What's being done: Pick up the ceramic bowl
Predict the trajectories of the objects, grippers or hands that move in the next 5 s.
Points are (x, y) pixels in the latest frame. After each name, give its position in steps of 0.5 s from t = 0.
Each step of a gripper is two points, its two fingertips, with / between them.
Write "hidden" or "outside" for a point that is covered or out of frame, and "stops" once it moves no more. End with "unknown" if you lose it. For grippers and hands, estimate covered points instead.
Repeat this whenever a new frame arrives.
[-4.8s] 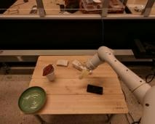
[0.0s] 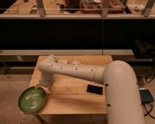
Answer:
green ceramic bowl: (32, 100) (32, 100) (34, 99) (37, 98) (38, 97) stops
robot's right gripper: (52, 95)/(36, 89) (55, 95)/(38, 90) (56, 95)/(43, 93) (58, 92)/(47, 92) (61, 89)/(51, 89) (61, 88)/(47, 88) (56, 90)/(43, 90) (55, 90)/(42, 91) (55, 92)/(42, 92) (53, 93)/(44, 93) (52, 93)/(47, 93)

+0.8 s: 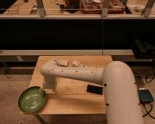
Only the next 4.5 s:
green ceramic bowl: (32, 100) (36, 98) (38, 97) (38, 97) (38, 97) (38, 97) (38, 97) (38, 97) (38, 97) (39, 95)
robot's right gripper: (57, 95)/(40, 92) (56, 94)/(46, 93) (58, 91)/(48, 91) (63, 89)/(50, 89) (58, 89)/(44, 89) (55, 90)/(42, 91) (55, 91)/(42, 92) (55, 93)/(43, 93) (51, 93)/(47, 93) (54, 92)/(49, 92)

